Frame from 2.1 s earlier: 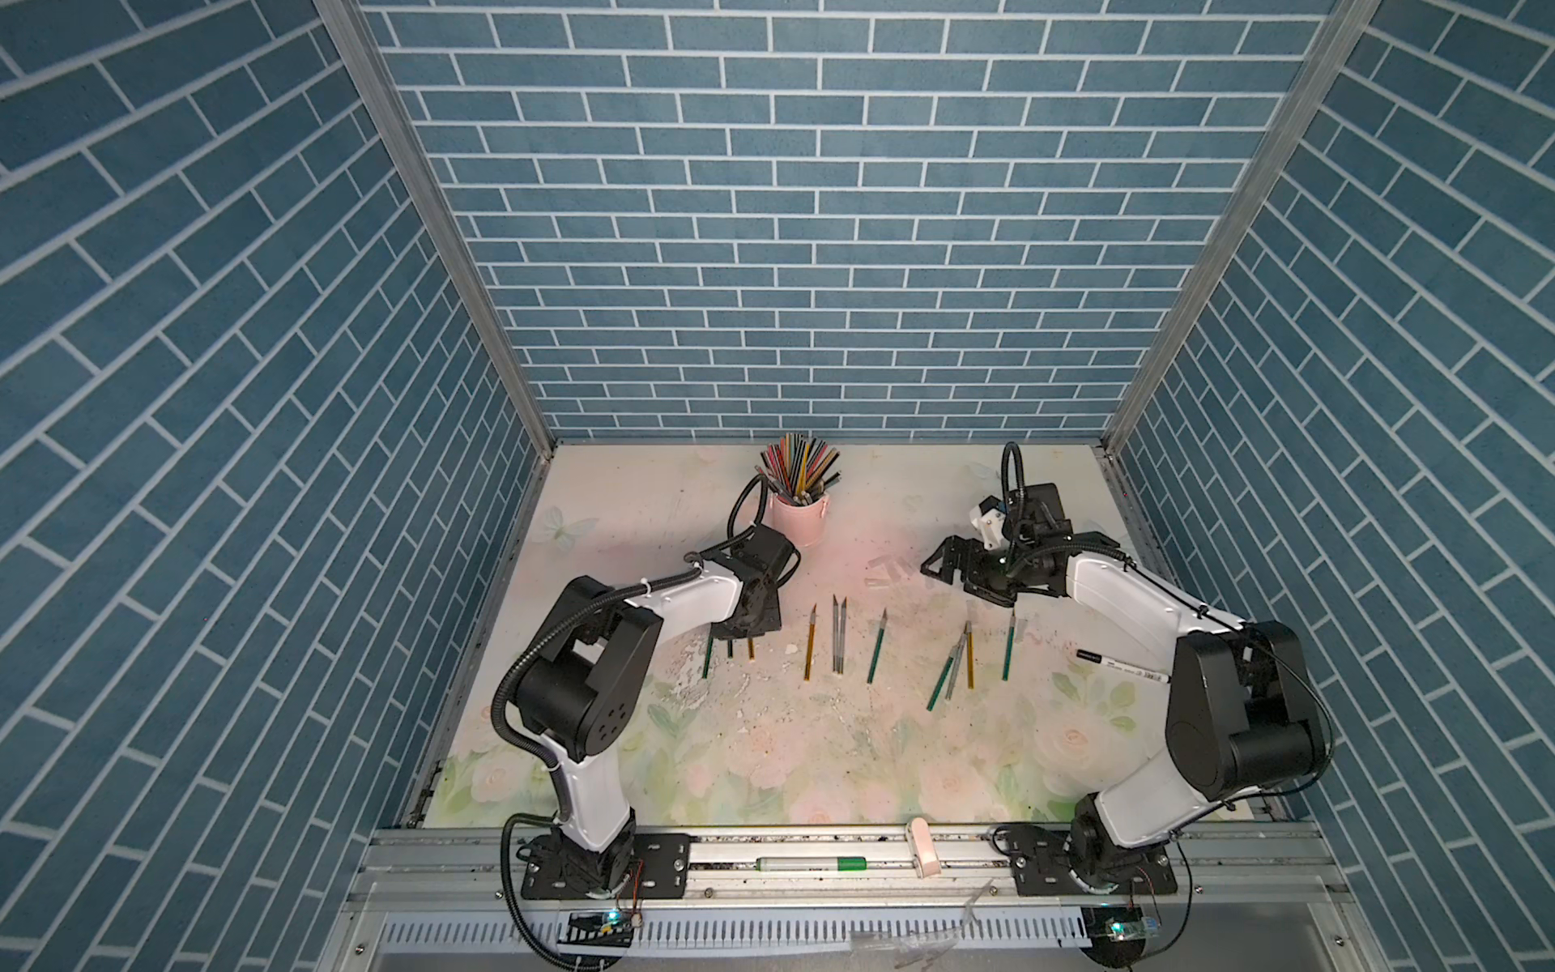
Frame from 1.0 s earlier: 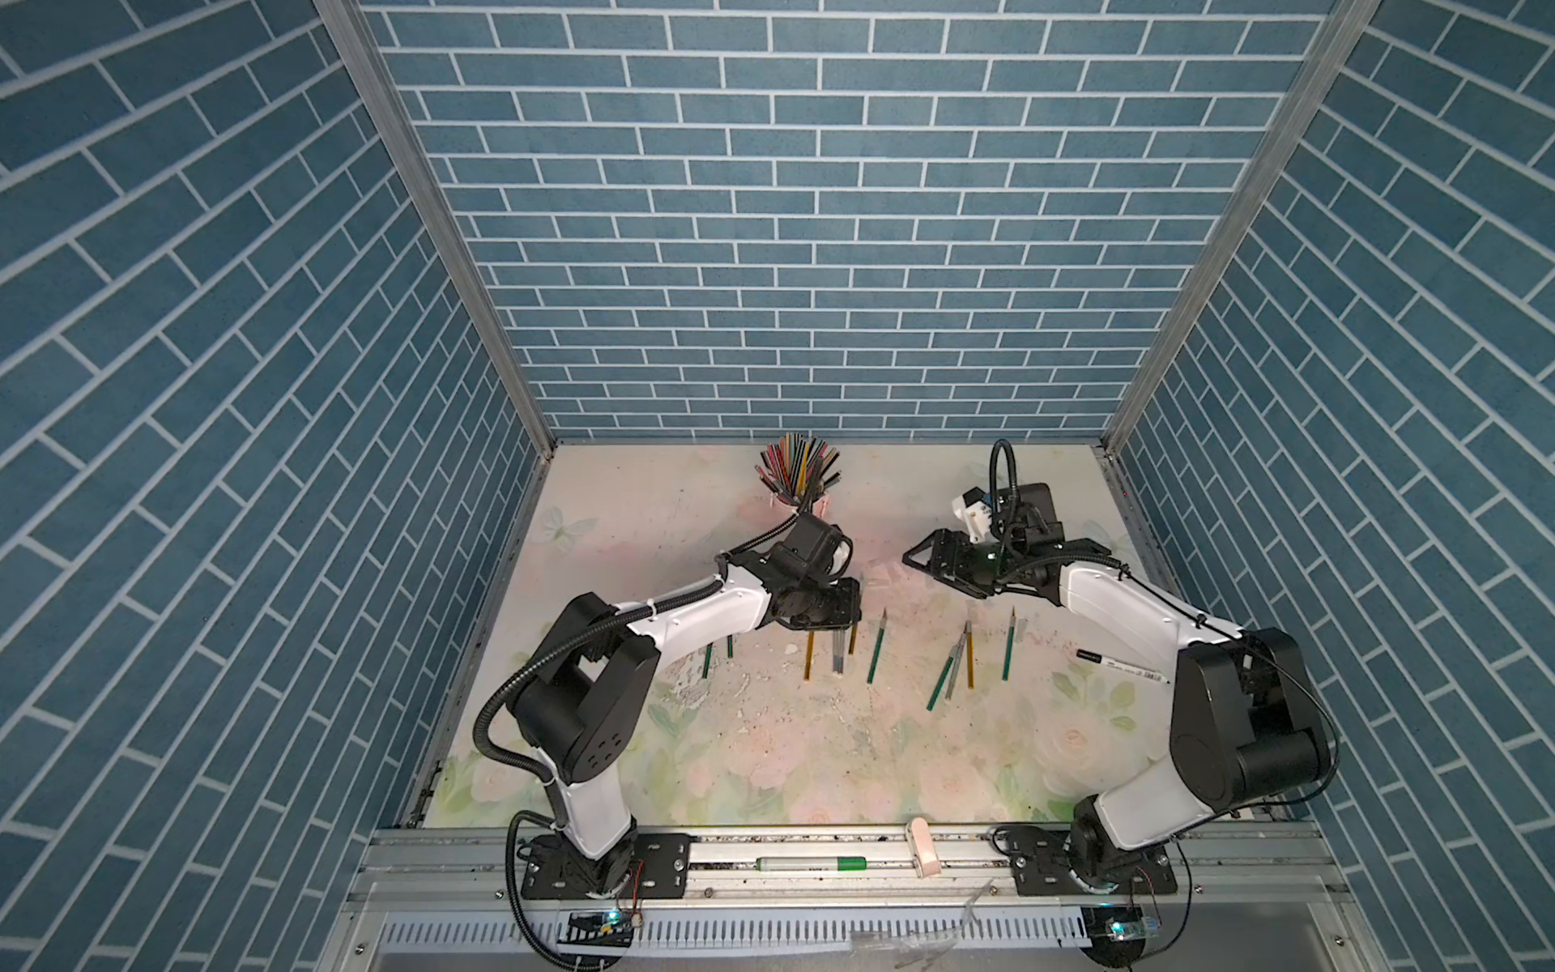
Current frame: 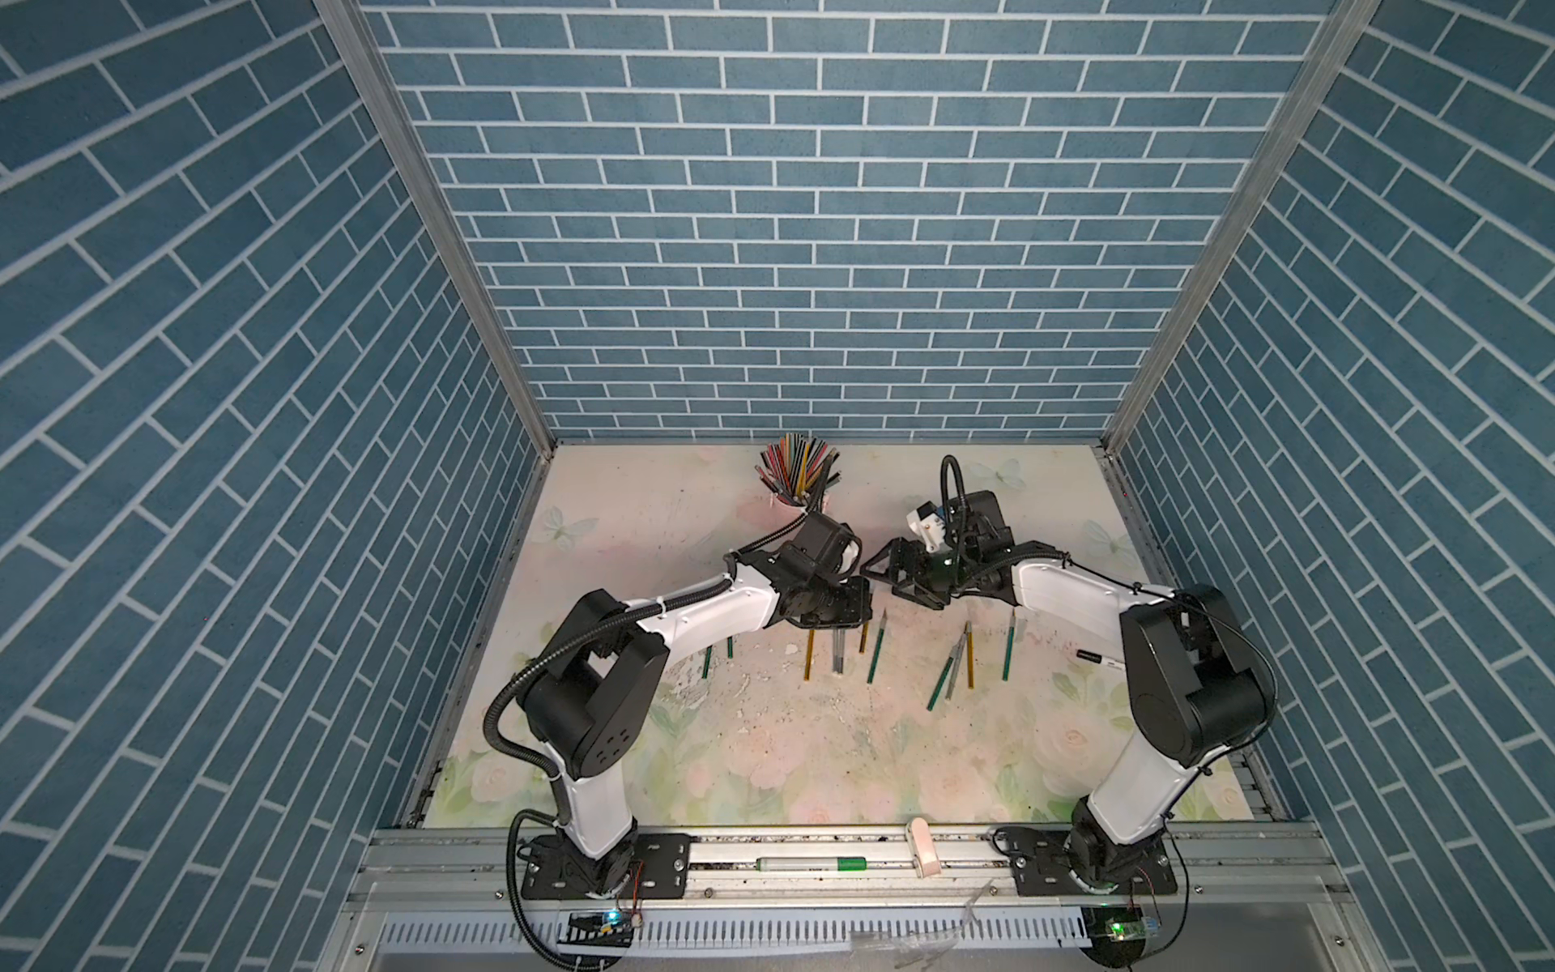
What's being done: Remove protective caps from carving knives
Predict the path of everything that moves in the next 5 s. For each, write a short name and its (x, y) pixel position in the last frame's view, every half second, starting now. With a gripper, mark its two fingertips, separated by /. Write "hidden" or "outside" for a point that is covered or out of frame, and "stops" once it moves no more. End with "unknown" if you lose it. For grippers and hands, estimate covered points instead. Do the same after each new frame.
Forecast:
yellow carving knife: (865, 615) (865, 614) (865, 613) (863, 612) (864, 616) (859, 626) (854, 633) (853, 634) (848, 634) (841, 632) (808, 630)
clear protective cap: (870, 581) (870, 581) (870, 581) (870, 578) (879, 558) (901, 539) (933, 550) (926, 566) (910, 569) stops
left gripper: (863, 620)/(870, 615) (862, 619)/(869, 614) (861, 618)/(868, 613) (860, 617)/(867, 612) (860, 622)/(867, 618) (854, 632)/(863, 628) (849, 638)/(859, 636) (848, 639)/(858, 637) (844, 638)/(854, 636) (836, 637)/(848, 635) (803, 638)/(815, 637)
right gripper: (863, 571)/(887, 588) (864, 573)/(882, 586) (866, 575)/(876, 585) (867, 573)/(872, 581) (874, 551)/(879, 556) (896, 532)/(901, 537) (929, 542)/(934, 549) (935, 555)/(956, 570) (932, 559)/(965, 580) (934, 562)/(970, 586) (935, 568)/(973, 592)

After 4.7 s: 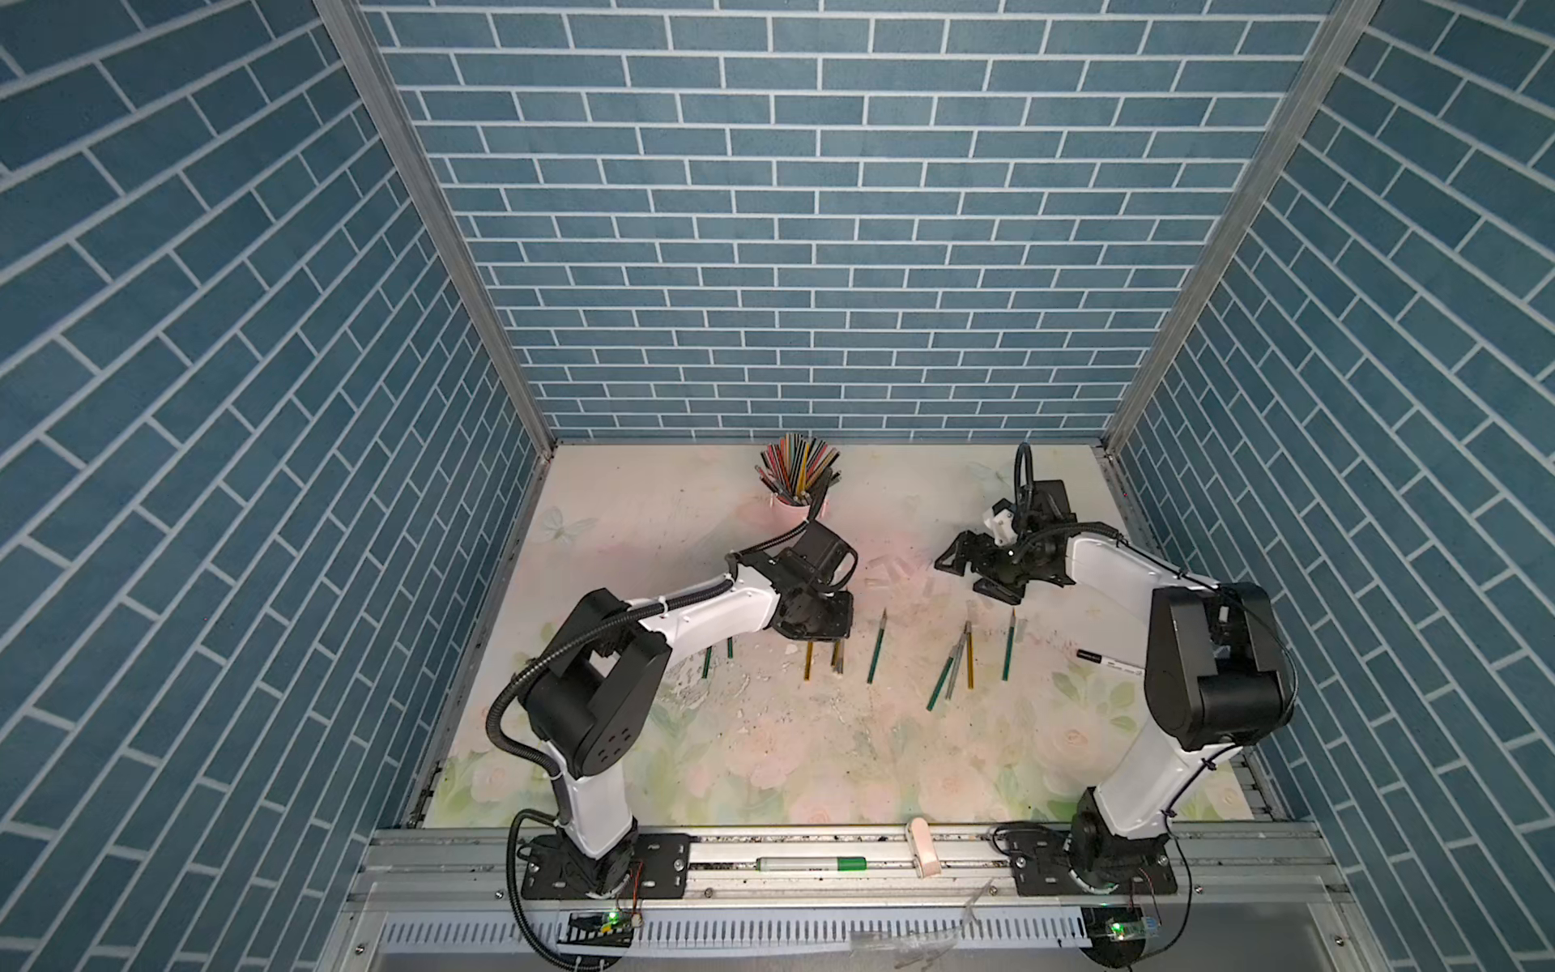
yellow carving knife: (838, 632) (787, 629) (780, 639) stops
green carving knife: (731, 622) (731, 622) (731, 622) (731, 622) (731, 622) (731, 622) (731, 622) (731, 622) (736, 622) (738, 611) (786, 600)
left gripper: (833, 637)/(845, 634) (782, 639)/(794, 639) (775, 646)/(787, 646) (773, 649)/(785, 649) (765, 629)/(804, 629) (714, 639)/(753, 637) (712, 644)/(746, 642) (724, 639)/(739, 639) (729, 637)/(741, 637) (731, 628)/(743, 628) (779, 617)/(791, 615)
right gripper: (935, 564)/(972, 588) (935, 571)/(974, 595) (938, 573)/(977, 598) (943, 573)/(979, 598) (945, 571)/(984, 595) (948, 561)/(986, 586) stops

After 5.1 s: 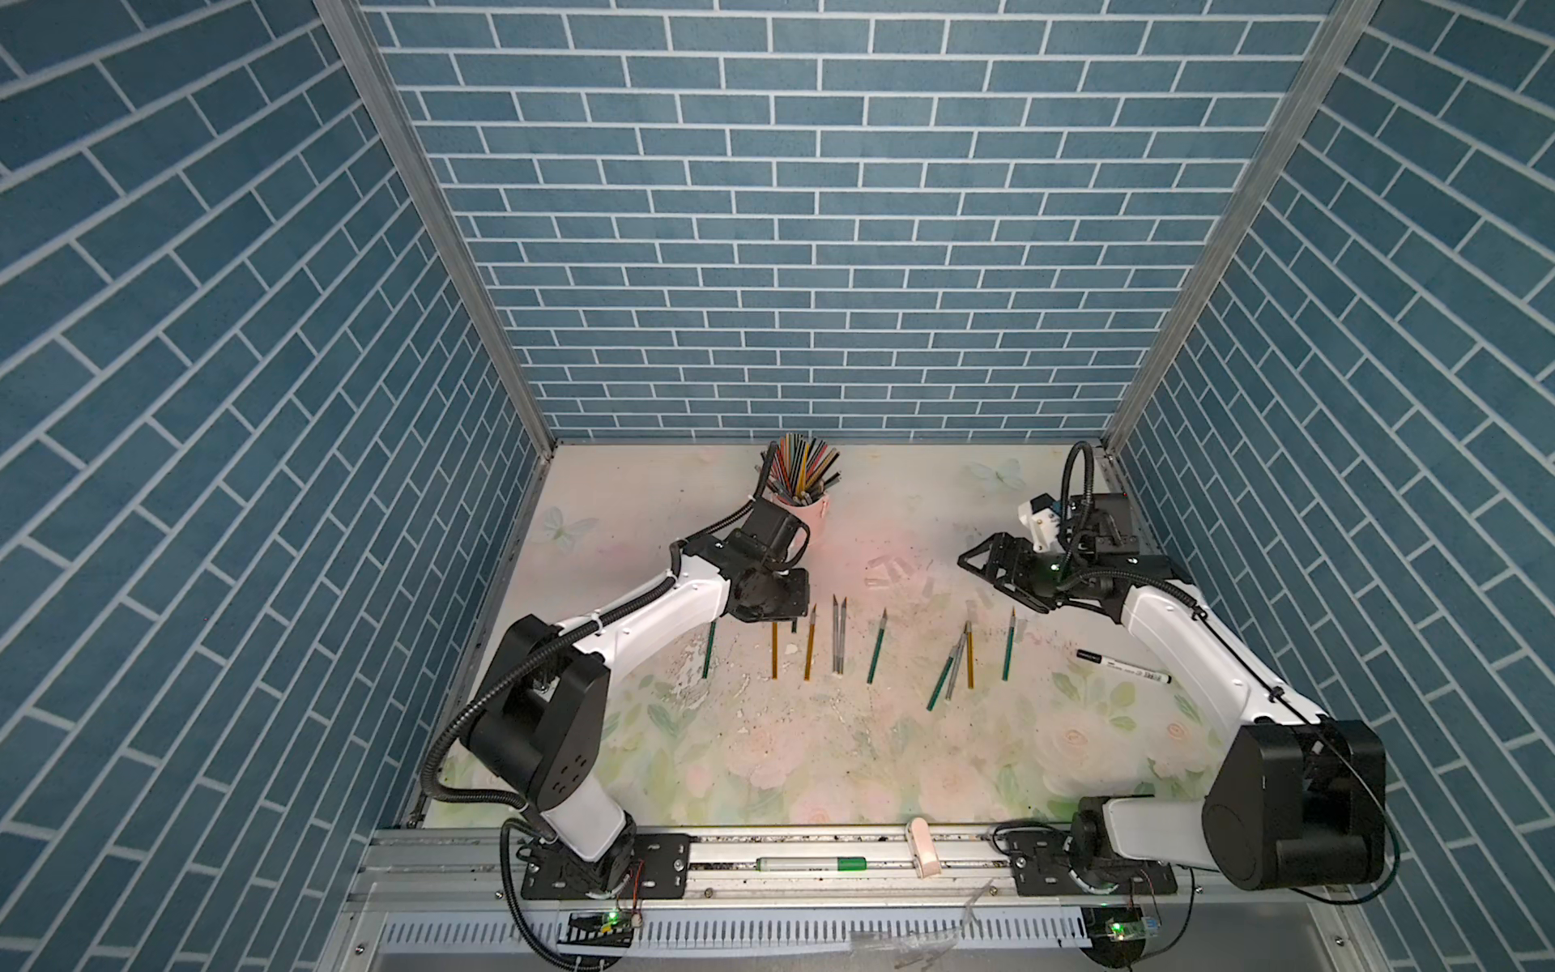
green carving knife: (797, 598) (835, 604) (872, 610) (877, 605) (882, 605) (881, 605) (880, 604) (881, 599) (886, 594) (887, 609) (863, 619)
left gripper: (790, 615)/(802, 612) (827, 622)/(838, 618) (865, 629)/(875, 625) (870, 625)/(880, 620) (875, 625)/(884, 620) (874, 627)/(883, 622) (870, 626)/(880, 621) (871, 621)/(880, 616) (876, 616)/(884, 611) (876, 631)/(884, 626) (852, 642)/(862, 637)
right gripper: (957, 561)/(994, 583) (920, 561)/(951, 581) (882, 561)/(909, 578) (880, 564)/(899, 578) (882, 564)/(891, 573) (881, 566)/(886, 571) (880, 562)/(885, 567) (883, 555)/(888, 560) (886, 548)/(891, 555) (895, 527)/(900, 534) (903, 539)/(908, 546)

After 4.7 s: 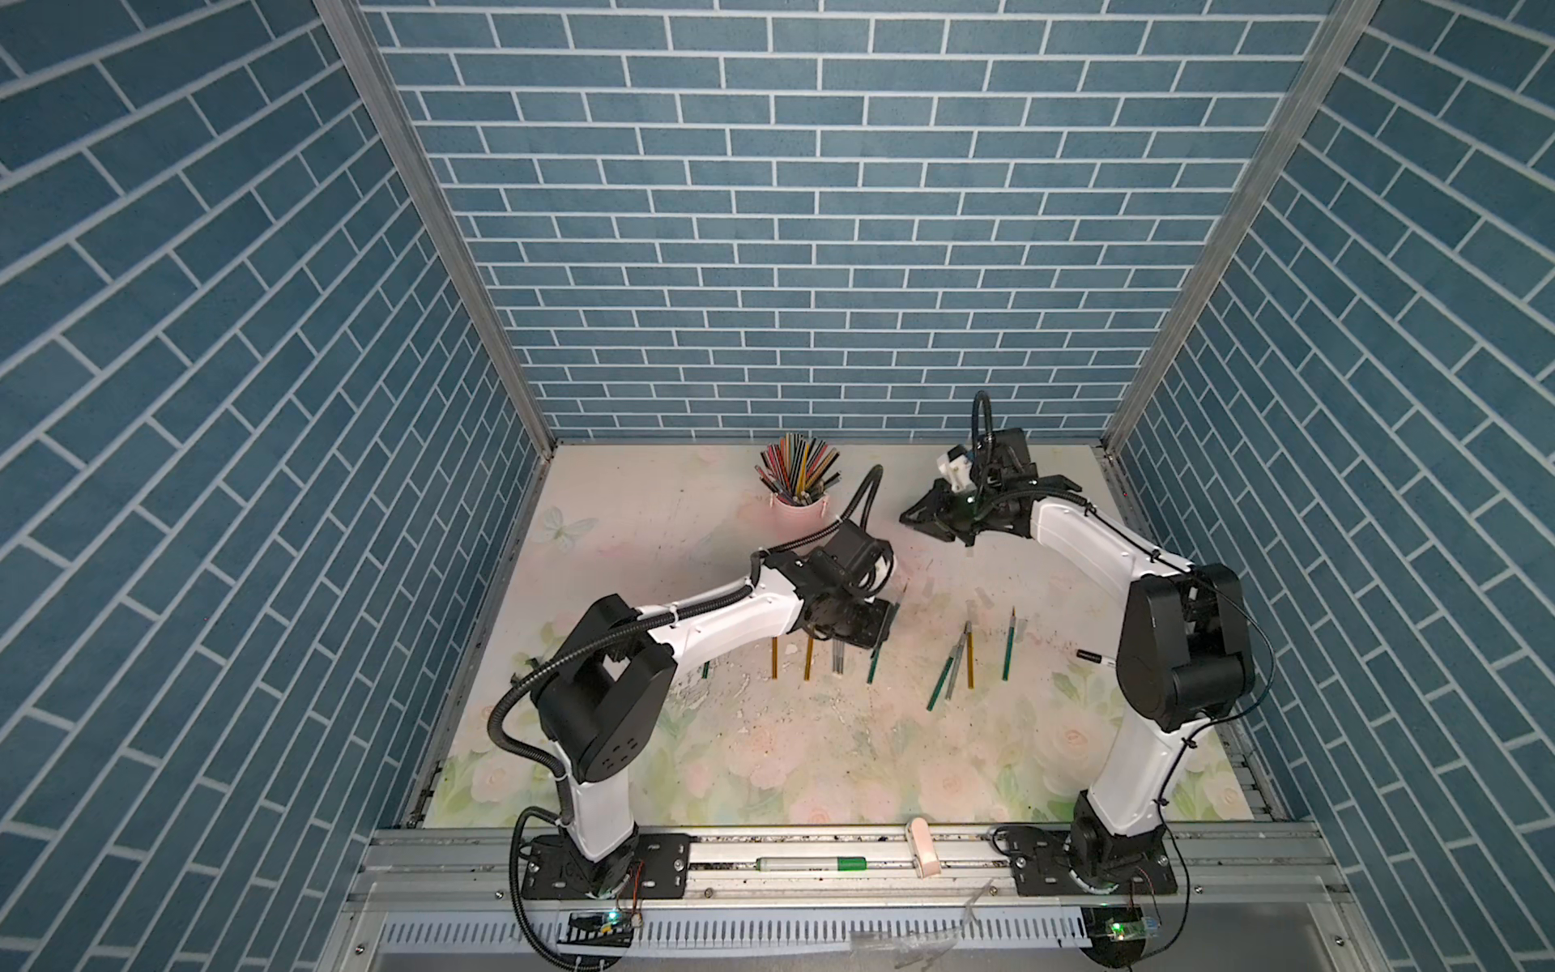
green carving knife: (887, 620) (848, 618) (806, 617) (761, 615) (753, 617) (751, 625) (752, 628) (754, 629) (756, 629) stops
left gripper: (875, 642)/(884, 637) (837, 643)/(847, 638) (796, 642)/(806, 638) (752, 634)/(764, 634) (746, 636)/(758, 636) (744, 645)/(756, 645) (741, 639)/(760, 638) (737, 629)/(765, 628) (734, 620)/(770, 617) (690, 639)/(736, 637) (688, 653)/(726, 651)
right gripper: (899, 515)/(904, 522) (906, 556)/(911, 562) (909, 593)/(914, 598) (898, 614)/(910, 620) (898, 608)/(927, 620) (907, 597)/(936, 612) (927, 590)/(958, 605) (951, 583)/(983, 599) (974, 576)/(1008, 593) stops

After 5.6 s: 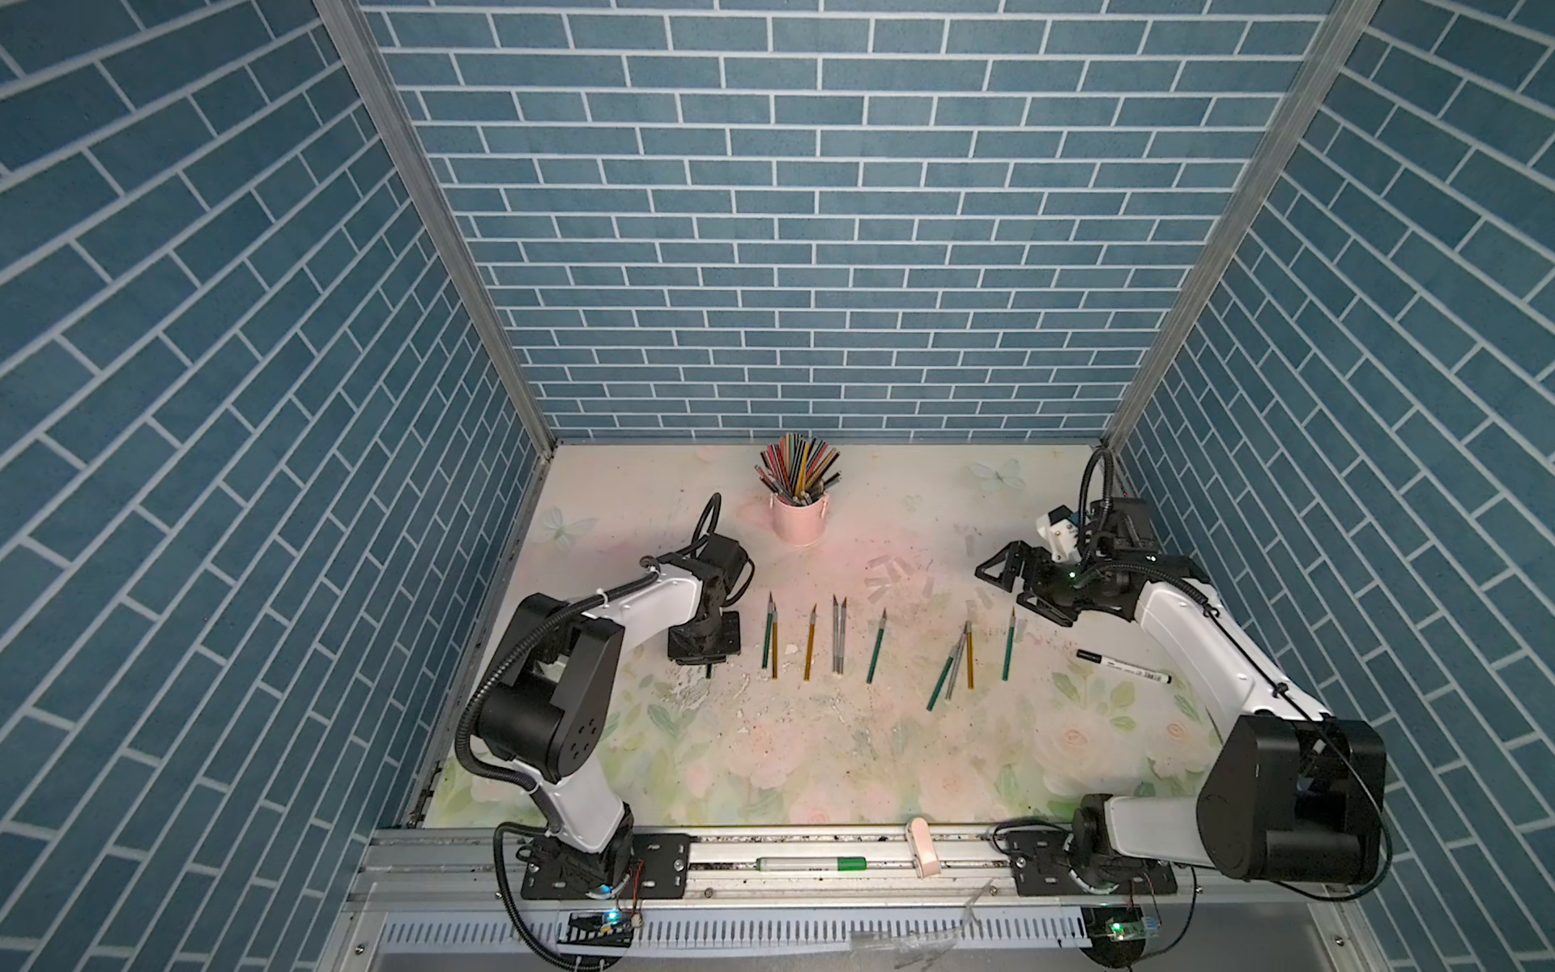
green carving knife: (712, 642) (717, 629) (753, 608) (824, 592) (868, 590) (882, 590) (884, 590) (887, 588) (885, 590) (884, 582) (881, 600)
clear protective cap: hidden hidden hidden (858, 547) (877, 550) (892, 554) (894, 556) (894, 554) (894, 556) (896, 548) (905, 523)
left gripper: (705, 659)/(717, 656) (710, 648)/(722, 647) (746, 629)/(758, 626) (816, 616)/(827, 609) (859, 616)/(869, 608) (872, 617)/(882, 610) (875, 617)/(884, 610) (877, 615)/(887, 607) (873, 617)/(883, 610) (871, 609)/(880, 602) (864, 628)/(874, 621)
right gripper: (974, 571)/(1013, 598) (963, 567)/(995, 594) (958, 566)/(987, 593) (936, 569)/(965, 596) (911, 558)/(937, 580) (894, 544)/(910, 559) (884, 542)/(897, 554) (882, 547)/(889, 554) (882, 549)/(887, 556) (884, 541)/(889, 546) (896, 516)/(901, 521)

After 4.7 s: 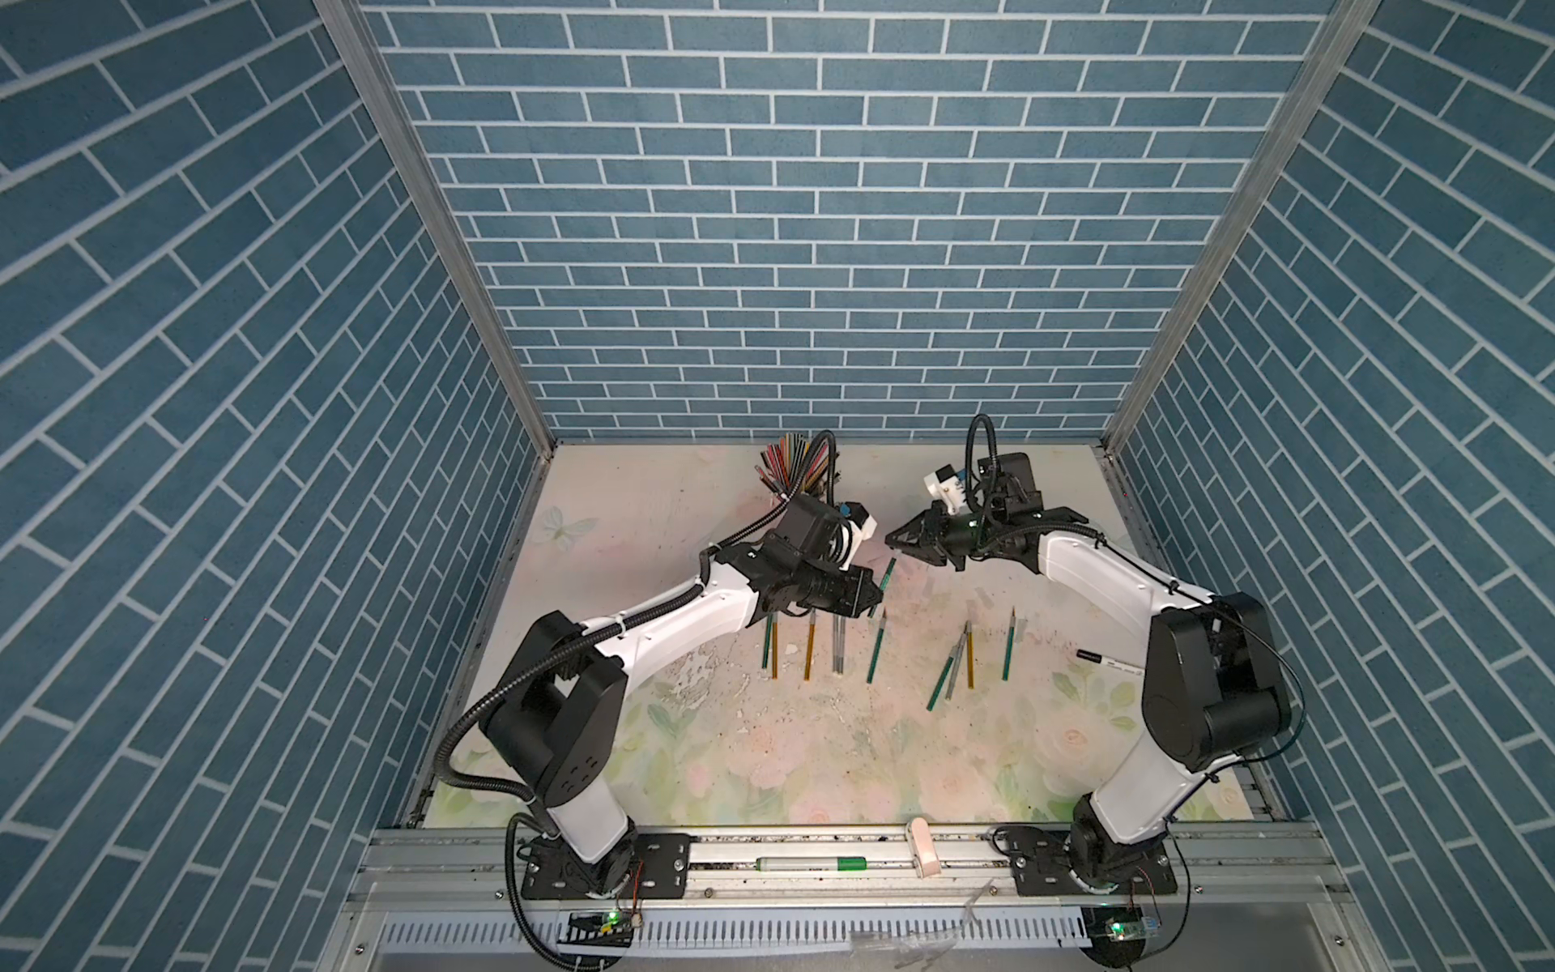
green carving knife: (884, 578) (878, 607) (873, 625) (833, 617) (771, 609) (756, 614) (747, 621) stops
clear protective cap: (897, 544) (910, 520) (924, 514) (925, 545) (915, 587) stops
left gripper: (870, 605)/(880, 598) (862, 634)/(872, 627) (858, 649)/(868, 642) (818, 644)/(828, 637) (761, 640)/(771, 635) (747, 644)/(757, 640) (739, 650)/(751, 646) (734, 655)/(746, 653) (733, 661)/(746, 659) (727, 658)/(747, 655) (722, 646)/(759, 644)
right gripper: (884, 537)/(889, 542) (902, 513)/(907, 518) (916, 506)/(921, 511) (918, 539)/(923, 545) (910, 582)/(915, 587) (905, 584)/(918, 591) (902, 579)/(924, 589) (900, 578)/(929, 590) (904, 583)/(933, 595) (912, 580)/(942, 594) (924, 576)/(956, 590)

